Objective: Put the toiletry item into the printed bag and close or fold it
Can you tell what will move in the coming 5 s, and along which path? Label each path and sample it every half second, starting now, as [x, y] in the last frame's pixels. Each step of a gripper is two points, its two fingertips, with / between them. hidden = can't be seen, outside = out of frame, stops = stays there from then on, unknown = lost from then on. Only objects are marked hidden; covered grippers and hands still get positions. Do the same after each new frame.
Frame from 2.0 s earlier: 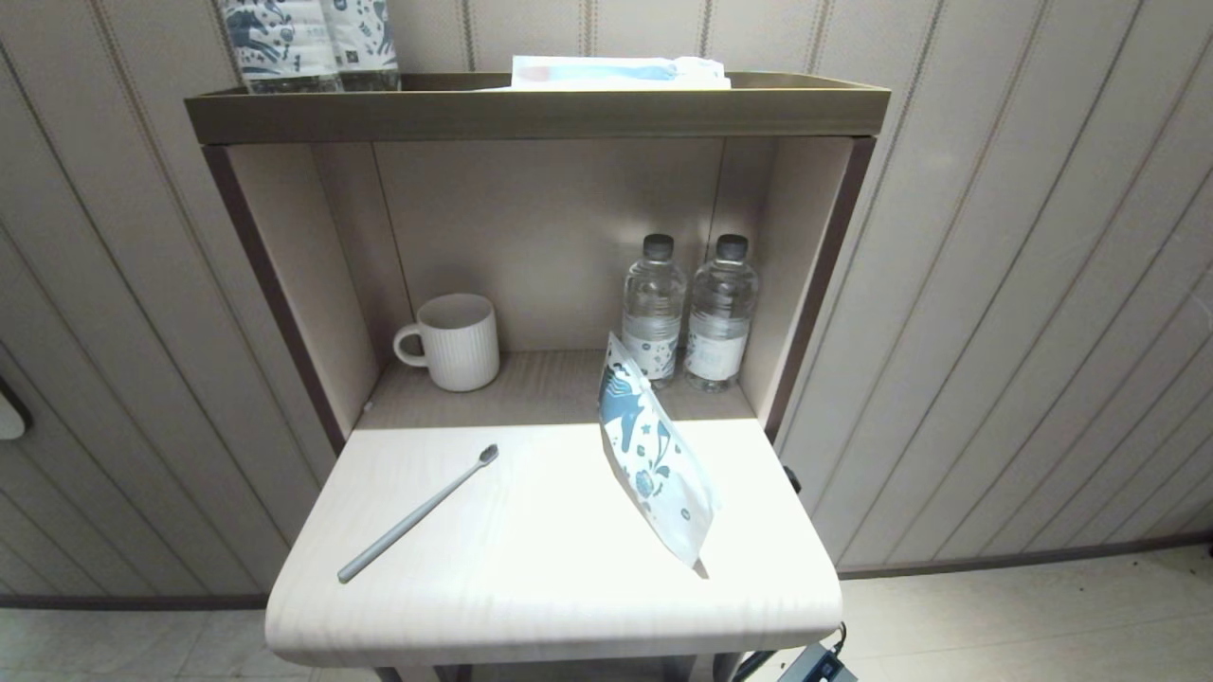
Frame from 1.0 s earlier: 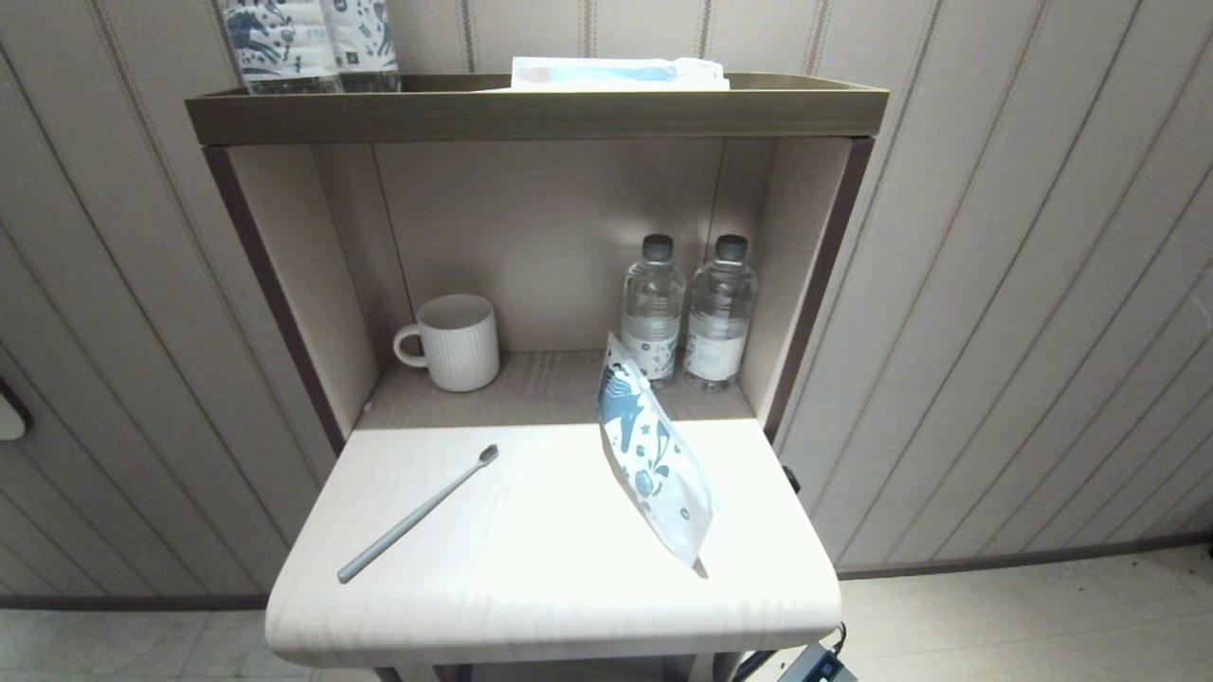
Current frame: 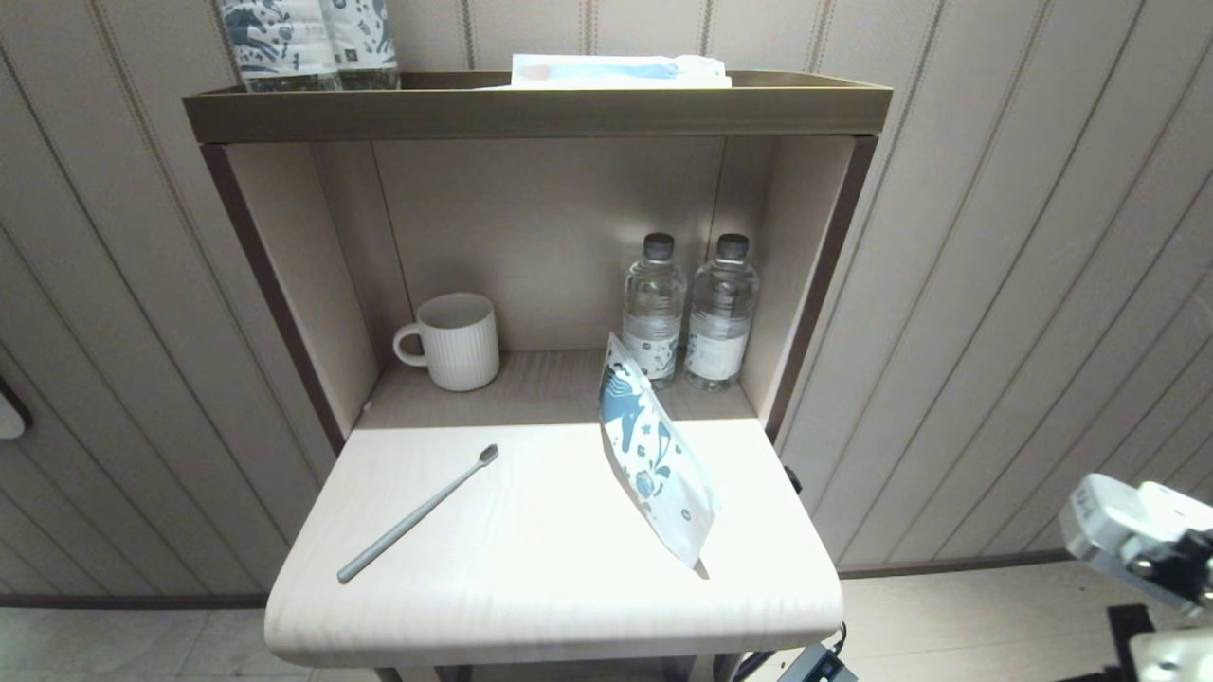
white and blue printed zip bag: [656, 455] [656, 455] [656, 455] [656, 455] [653, 452] [651, 450] [650, 449] [651, 449] [647, 445] [675, 418] [738, 411]
robot's right gripper: outside [758, 618]/[761, 615] [707, 631]/[745, 584] [647, 571]/[719, 513] [623, 545]/[703, 492] [623, 553]/[708, 498] [618, 542]/[707, 488] [628, 539]/[702, 494] [666, 514]/[669, 512] [672, 498]/[675, 496] [795, 496]/[798, 493]

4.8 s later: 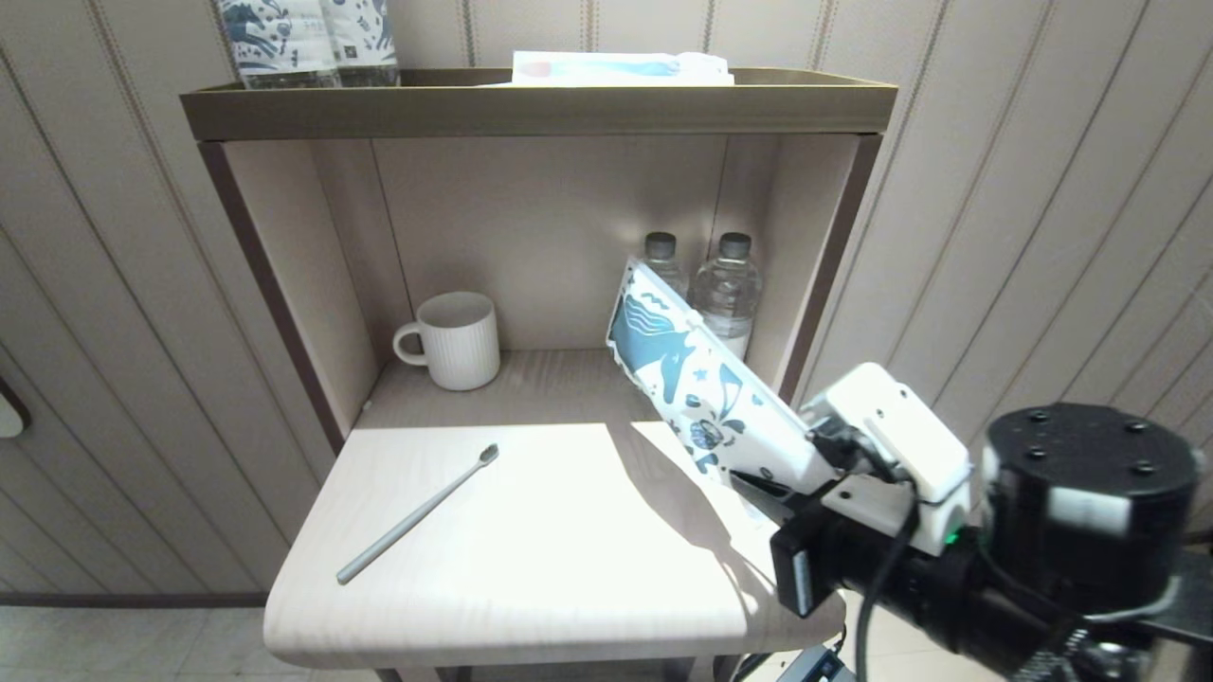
white and blue printed zip bag: [718, 390] [766, 442] [814, 494] [836, 514] [764, 491] [695, 490] [655, 495] [657, 512] [639, 515] [627, 515] [686, 520]
robot's left gripper: outside outside outside [263, 396]/[261, 397] [368, 483]/[368, 486] [393, 475]/[386, 518] [416, 446]/[401, 560] [433, 448]/[424, 577] [445, 449]/[426, 593] [458, 450]/[437, 592] [457, 416]/[453, 517]
robot's right gripper: [731, 480]/[734, 478] [932, 662]/[932, 655] outside [944, 613]/[943, 604] [839, 616]/[839, 608] [764, 584]/[764, 577] [752, 580]/[752, 573] [752, 615]/[752, 607] [688, 618]/[688, 610] [686, 619]/[687, 611] [772, 652]/[771, 642]

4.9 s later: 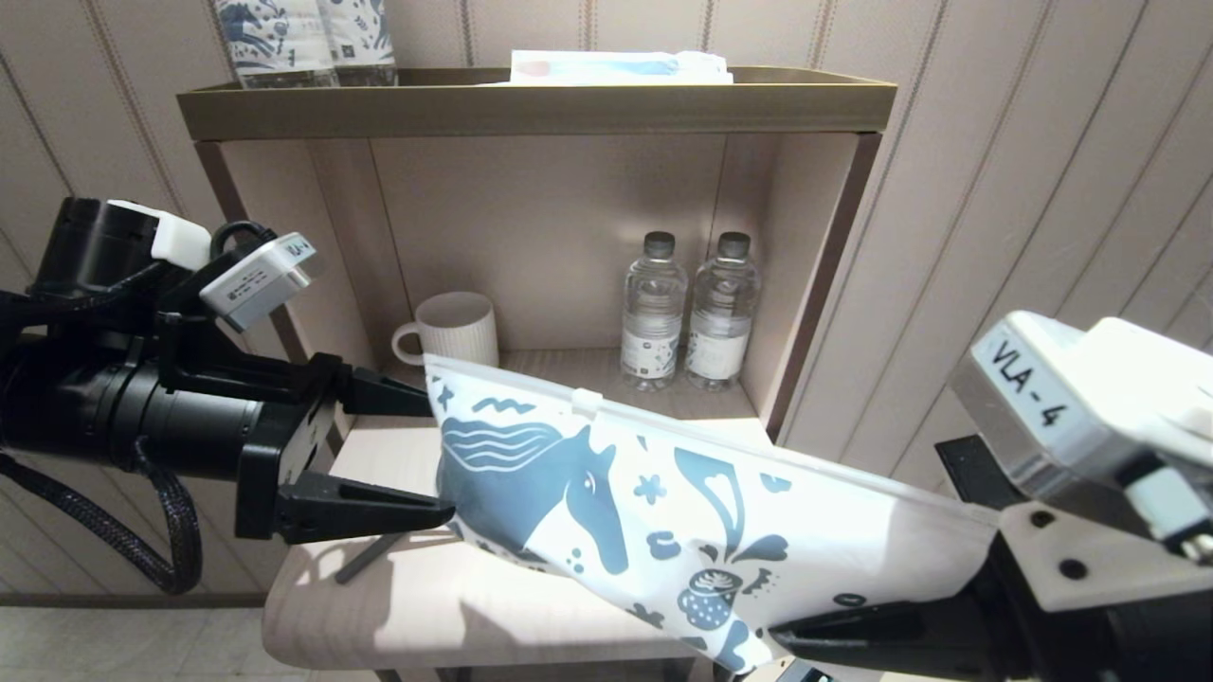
white and blue printed zip bag: [692, 515] [647, 551] [605, 544] [564, 534] [561, 531] [568, 530] [575, 529] stops
robot's left gripper: [457, 416]/[452, 519] [461, 420]/[446, 526] [447, 445]/[409, 584] [451, 457]/[411, 611] [456, 463]/[432, 605] [461, 448]/[440, 583] [460, 486]/[454, 526] [462, 508]/[462, 511] [464, 509]/[463, 512] [468, 523]/[467, 526] [492, 542]/[492, 545]
robot's right gripper: [766, 645]/[765, 635] [736, 664]/[735, 655] [662, 626]/[662, 618] [642, 627]/[642, 619] [645, 626]/[646, 618] [648, 633]/[648, 625] [646, 638]/[646, 629] [645, 636]/[645, 628] [649, 619]/[649, 612] [644, 670]/[653, 551] [646, 601]/[668, 458]

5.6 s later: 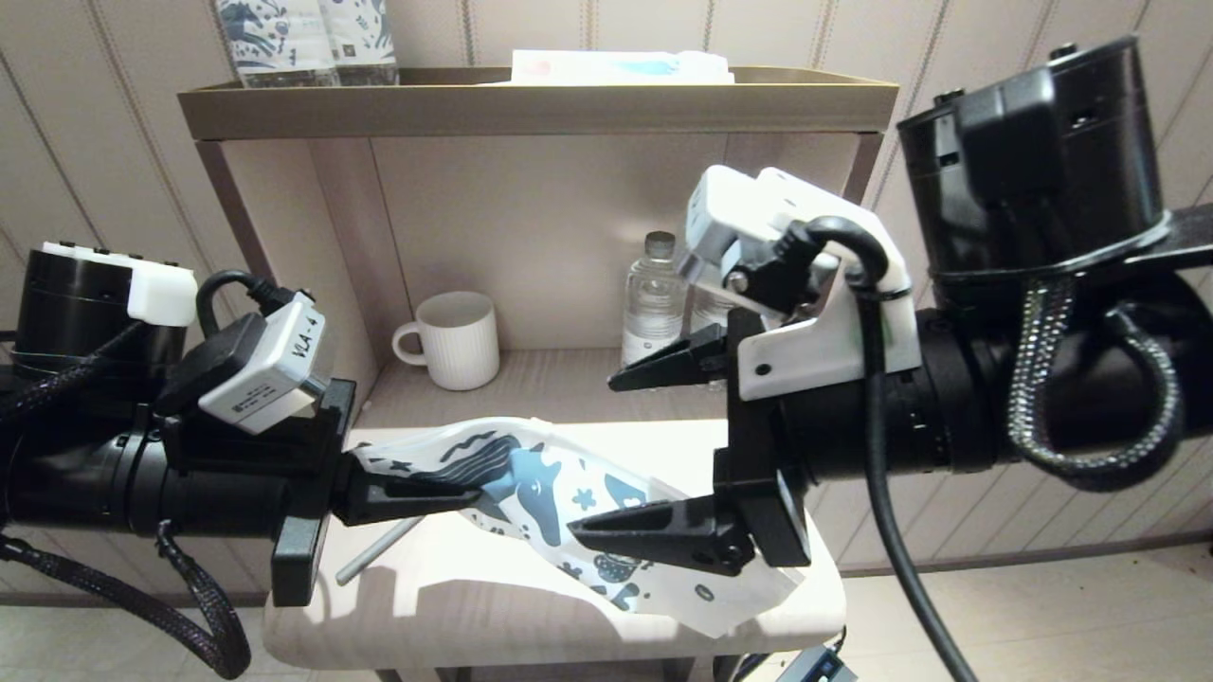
robot's right gripper: [564, 541]/[610, 387] [492, 535]/[558, 375] [484, 512]/[553, 362] [485, 515]/[553, 368] [503, 458]/[533, 395] [516, 437]/[520, 428] [543, 446]/[547, 438] [571, 456]/[575, 447] [623, 467]/[625, 459] [695, 502]/[697, 493] [742, 525]/[743, 517]

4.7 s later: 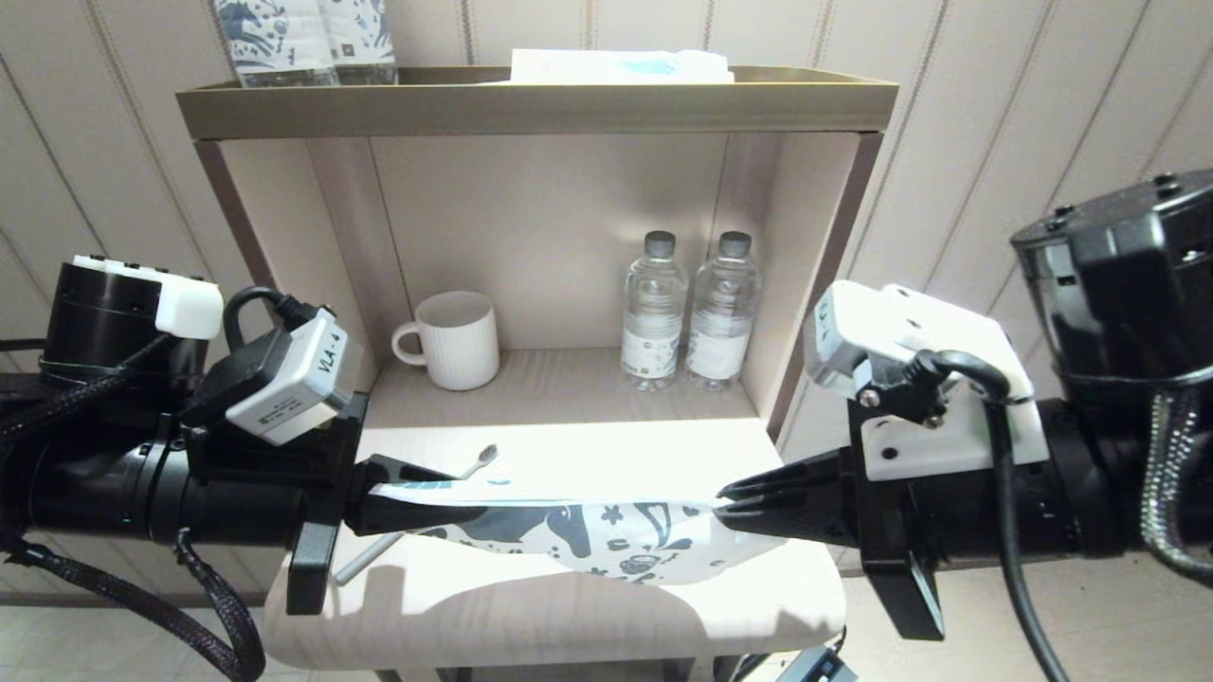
robot's left gripper: [482, 502]/[483, 506] [483, 501]/[483, 504] [489, 507]/[489, 510] [496, 512]/[496, 515] [497, 511]/[497, 514] [503, 497]/[503, 500] [504, 497]/[504, 500] [505, 500]/[505, 503] [509, 509]/[509, 512] [523, 526]/[523, 529] [529, 538]/[529, 541]
robot's right gripper: [724, 516]/[725, 507] [756, 530]/[758, 521] [756, 530]/[758, 521] [744, 558]/[755, 492] [747, 614]/[766, 495] [700, 626]/[730, 496] [701, 653]/[731, 517] [703, 612]/[721, 532] [694, 559]/[695, 554] [653, 536]/[654, 531] [624, 530]/[626, 526]

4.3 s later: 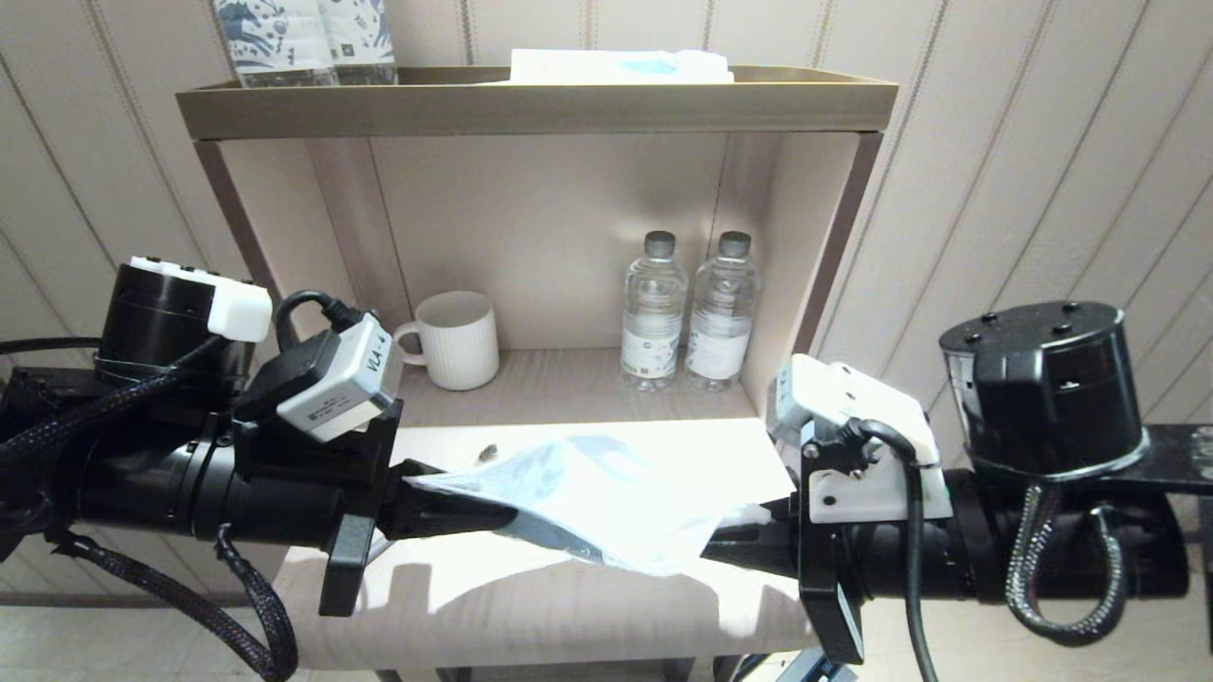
white and blue printed zip bag: [597, 506] [599, 515] [601, 525] [600, 533] [609, 528] [621, 527] [615, 511] [608, 493] [605, 488] [605, 479] [606, 467]
robot's left gripper: [516, 517]/[516, 520] [528, 537]/[528, 540] [529, 539]/[529, 542] [532, 536]/[532, 540] [531, 531]/[531, 535] [533, 520]/[533, 523] [534, 507]/[534, 510] [533, 481]/[533, 483] [529, 474]/[529, 476] [529, 473]/[529, 475] [530, 460]/[531, 462]
robot's right gripper: [681, 546]/[682, 541] [627, 531]/[629, 527] [635, 535]/[636, 531] [660, 578]/[675, 523] [683, 590]/[710, 486] [776, 601]/[789, 468] outside/[1127, 571] outside outside outside/[1058, 628] outside/[824, 481]

